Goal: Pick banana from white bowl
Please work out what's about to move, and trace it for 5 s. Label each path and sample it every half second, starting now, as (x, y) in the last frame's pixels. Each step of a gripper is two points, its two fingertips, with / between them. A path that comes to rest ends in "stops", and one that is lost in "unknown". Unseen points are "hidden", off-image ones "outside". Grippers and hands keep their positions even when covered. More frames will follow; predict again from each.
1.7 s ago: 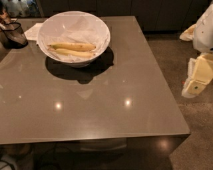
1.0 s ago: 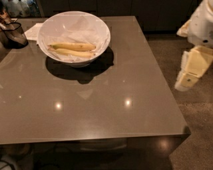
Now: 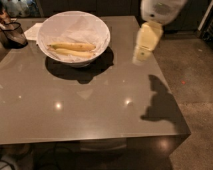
robot gripper: (137, 64)/(137, 57) (131, 61)/(131, 54) (120, 54)/(121, 48) (108, 46)/(109, 41) (99, 39)/(100, 34) (96, 34)/(97, 29) (93, 35)/(94, 29) (89, 38)/(90, 32) (85, 43)/(86, 35) (85, 43)/(85, 36) (84, 45)/(84, 37)

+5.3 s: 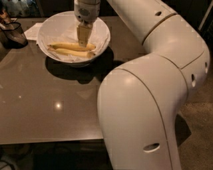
robot gripper: (83, 47)/(84, 39) (83, 49)/(83, 40) (82, 51)/(83, 42) (82, 52)/(82, 43) (81, 54)/(82, 45) (81, 55)/(81, 46) (80, 56)/(81, 47) (80, 57)/(81, 48) (79, 57)/(80, 49) stops

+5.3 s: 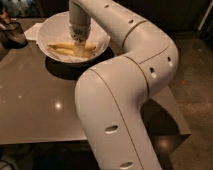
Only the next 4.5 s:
yellow banana: (73, 53) (73, 53) (73, 53) (72, 52) (72, 51) (71, 48) (69, 43) (68, 40) (63, 38) (61, 39)
robot gripper: (78, 58)/(80, 51) (79, 58)/(80, 51) (79, 57)/(80, 51) (77, 56)/(78, 51) (77, 55)/(78, 49) (78, 53)/(79, 47) (78, 48)/(79, 42) (77, 46)/(78, 40) (72, 44)/(73, 38) (70, 45)/(71, 39)

